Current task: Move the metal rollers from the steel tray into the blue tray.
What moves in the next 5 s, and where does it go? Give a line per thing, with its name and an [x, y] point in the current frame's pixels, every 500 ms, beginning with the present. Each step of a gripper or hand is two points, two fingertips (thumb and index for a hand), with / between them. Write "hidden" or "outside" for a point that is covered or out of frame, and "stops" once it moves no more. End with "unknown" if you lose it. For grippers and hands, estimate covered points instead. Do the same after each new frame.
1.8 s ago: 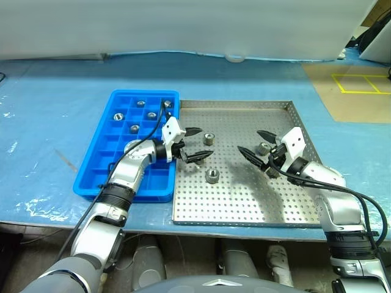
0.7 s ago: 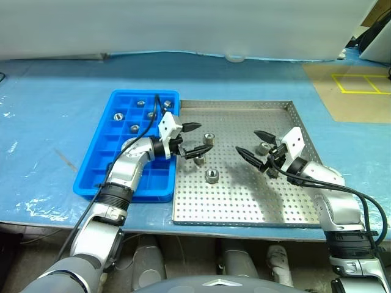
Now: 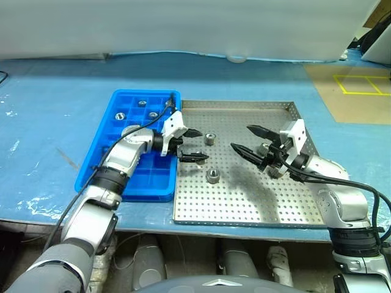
metal roller: [200, 159] [203, 154] [206, 148] [197, 135] [141, 131] [119, 137] hidden hidden [106, 146] [108, 146] hidden
metal roller: [210, 139] [210, 139] [209, 139] [210, 139] [216, 140] [218, 140] [219, 140] [211, 139] [207, 140] [208, 132] [169, 117]
metal roller: [264, 149] [264, 149] [263, 149] [263, 149] hidden hidden [275, 153] [265, 149] [259, 147] [260, 147] hidden
metal roller: [274, 172] [274, 171] [273, 171] [273, 171] hidden hidden [287, 176] [277, 171] [270, 167] [272, 167] [278, 171]
left gripper: [203, 135]/[209, 157] [208, 137]/[212, 155] [213, 140]/[215, 154] [202, 130]/[207, 139] [141, 123]/[150, 125] [115, 128]/[128, 126] [164, 110]/[179, 116] [194, 117]/[206, 130] [210, 132]/[217, 145] [210, 128]/[216, 136] [167, 113]/[177, 116]
right gripper: [246, 126]/[230, 143] [245, 127]/[229, 144] [244, 127]/[228, 145] [236, 124]/[221, 143] [214, 121]/[202, 143] [205, 122]/[195, 143] [238, 119]/[223, 139] [261, 126]/[242, 143] [270, 133]/[247, 148] [261, 136]/[242, 152] [232, 118]/[218, 139]

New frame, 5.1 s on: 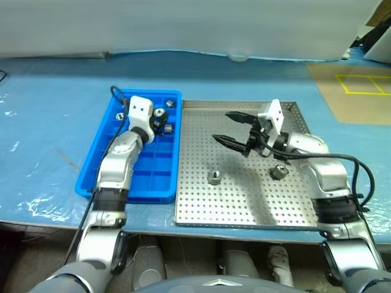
metal roller: hidden [133, 136] [137, 133] [132, 135] [111, 144] [104, 147] [108, 145] [114, 143] [128, 136] [128, 136] [125, 138]
metal roller: [159, 114] [117, 140] [121, 158] [125, 164] hidden [94, 183] [98, 180] [100, 179] hidden hidden hidden
metal roller: [214, 177] [227, 179] [230, 180] [226, 179] [210, 175] [206, 174] [210, 158] [168, 118] [127, 141] [136, 154] hidden
metal roller: [279, 172] hidden hidden hidden [269, 166] [267, 165] [269, 166] [273, 170] hidden hidden [287, 177]
metal roller: hidden [310, 169] [314, 172] [308, 168] [285, 155] [278, 151] hidden hidden hidden hidden hidden
left gripper: [157, 110]/[167, 113] [112, 137]/[125, 136] [115, 150]/[131, 147] [140, 145]/[158, 149] [203, 140]/[210, 160] [213, 162]/[207, 187] [213, 153]/[216, 168] [166, 114]/[176, 118] [123, 137]/[135, 138] [130, 147]/[145, 146] [172, 119]/[194, 132]
right gripper: [225, 114]/[212, 136] [182, 121]/[180, 145] [182, 121]/[179, 145] [200, 124]/[194, 147] [242, 132]/[228, 153] [254, 136]/[237, 155] [248, 134]/[231, 153] [223, 126]/[212, 146] [202, 127]/[195, 148] [203, 129]/[197, 151] [230, 120]/[216, 137]

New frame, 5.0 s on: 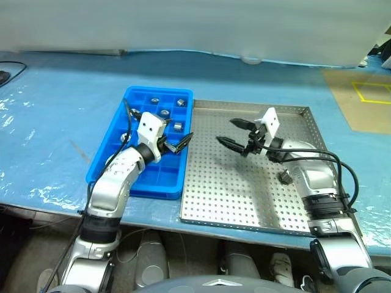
metal roller: [125, 138] [118, 141] [111, 144] [110, 145] hidden hidden [133, 134] [136, 132] [129, 134] [116, 141] [112, 143]
metal roller: hidden hidden [123, 161] [124, 160] hidden hidden [144, 150] [148, 149] hidden [127, 157] [126, 159]
metal roller: hidden hidden [260, 146] [249, 142] [220, 132] [191, 122] [174, 133] [170, 135] hidden hidden hidden
metal roller: [287, 177] [281, 173] [275, 169] [273, 168] hidden hidden [296, 181] [298, 183] [288, 178] [277, 170] [274, 167]
metal roller: hidden hidden hidden hidden hidden [304, 164] [316, 171] [321, 175] hidden hidden [286, 156]
left gripper: [172, 119]/[194, 132] [189, 124]/[207, 140] [206, 128]/[221, 148] [204, 129]/[218, 150] [179, 130]/[197, 148] [154, 131]/[175, 147] [140, 136]/[163, 151] [143, 136]/[166, 151] [172, 126]/[192, 144] [196, 127]/[212, 147] [208, 131]/[222, 152]
right gripper: [230, 120]/[216, 137] [240, 129]/[227, 140] [251, 139]/[239, 143] [244, 137]/[234, 141] [213, 126]/[205, 133] [182, 116]/[177, 125] [166, 128]/[160, 138] [173, 124]/[165, 136] [217, 117]/[205, 130] [248, 125]/[233, 138] [269, 153]/[254, 164]
human hand: outside outside outside outside outside outside outside outside outside [173, 114]/[163, 113] [152, 139]/[145, 138]

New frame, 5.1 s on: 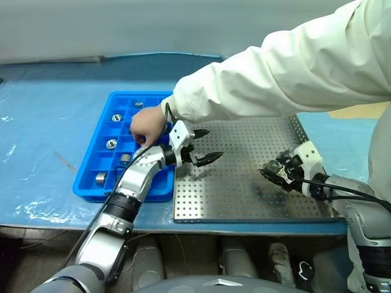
metal roller: [111, 143] [109, 145] [110, 144] hidden hidden hidden hidden hidden [106, 146] [113, 143] [122, 139]
metal roller: [125, 159] [123, 161] hidden hidden hidden hidden hidden hidden [120, 162] [127, 159] [135, 155]
metal roller: hidden hidden [292, 185] [310, 189] [312, 193] [316, 195] [312, 191] [300, 183] [289, 175] [296, 181] [306, 189]
metal roller: [274, 167] [266, 168] [219, 126] [176, 117] [171, 128] [169, 136] [162, 140] [152, 143] [142, 146] [148, 144] [156, 142]
metal roller: [286, 156] [283, 155] hidden [306, 164] [311, 168] [315, 170] [310, 167] [297, 159] [284, 151] [254, 149] [214, 146]
left gripper: [210, 131]/[224, 153] [207, 130]/[221, 151] [178, 118]/[195, 134] [150, 123]/[169, 137] [150, 124]/[170, 138] [158, 123]/[177, 139] [174, 122]/[193, 138] [196, 125]/[213, 142] [218, 127]/[232, 146] [194, 127]/[211, 144] [165, 126]/[185, 141]
right gripper: [273, 160]/[258, 170] [261, 162]/[253, 170] [217, 120]/[208, 128] [172, 112]/[167, 121] [174, 117]/[168, 130] [181, 117]/[173, 133] [210, 121]/[199, 135] [247, 133]/[235, 139] [283, 145]/[271, 143] [252, 144]/[243, 147] [211, 140]/[206, 147]
human hand: [147, 146]/[141, 144] [241, 104]/[243, 108] [291, 186]/[287, 178] [386, 219]/[369, 213] outside outside outside outside outside outside outside

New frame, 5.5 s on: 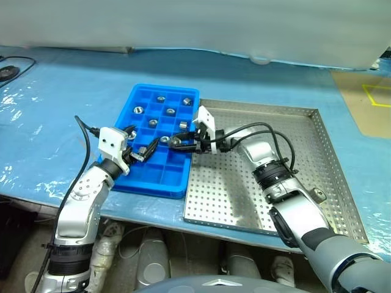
metal roller: [131, 135] [132, 134] [138, 132] [142, 131] hidden [112, 143] [107, 146] [107, 146] [121, 140] [135, 134] [139, 132]
metal roller: hidden hidden hidden hidden hidden [101, 177] [97, 181] [94, 183] hidden hidden hidden
metal roller: [142, 151] [143, 150] [149, 148] [152, 147] hidden hidden [122, 161] hidden hidden [149, 150] [150, 149]
metal roller: [316, 196] [316, 196] [321, 201] [323, 203] hidden [293, 181] [288, 172] [266, 144] [227, 146] [188, 148] [185, 157]
metal roller: [164, 140] [164, 139] [169, 139] hidden [166, 139] hidden hidden hidden hidden [171, 139] [172, 139]
metal roller: [175, 143] [163, 158] [157, 163] [156, 171] [153, 173] hidden hidden hidden hidden [155, 172] [156, 172]
left gripper: [136, 125]/[159, 138] [126, 125]/[152, 136] [123, 129]/[148, 141] [140, 125]/[162, 140] [176, 123]/[193, 140] [204, 127]/[217, 146] [208, 127]/[222, 146] [192, 121]/[207, 139] [173, 135]/[189, 153] [155, 149]/[171, 167] [152, 148]/[169, 167]
right gripper: [171, 137]/[169, 147] [158, 150]/[156, 162] [152, 156]/[150, 168] [172, 141]/[169, 160] [225, 128]/[215, 142] [273, 148]/[259, 156] [287, 165]/[279, 172] [266, 138]/[258, 145] [225, 141]/[221, 150] [185, 144]/[183, 155] [178, 140]/[176, 162]

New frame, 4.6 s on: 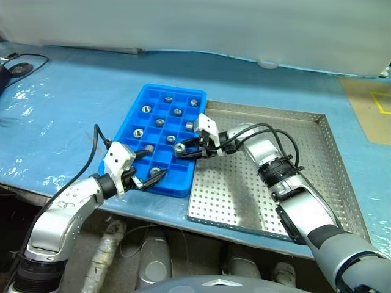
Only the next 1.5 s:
metal roller: [138, 133] [139, 133] [134, 134] [124, 138]
metal roller: [180, 149] [183, 158] [177, 160] [171, 162]
metal roller: [171, 139] [172, 139] [167, 140] [159, 141]
metal roller: [155, 172] [156, 172] [151, 173] [144, 176]
left gripper: [151, 152]/[167, 170] [152, 145]/[170, 163] [159, 129]/[177, 146] [171, 119]/[188, 134]
right gripper: [177, 144]/[176, 156] [183, 136]/[180, 156] [208, 117]/[199, 133] [233, 114]/[219, 128]

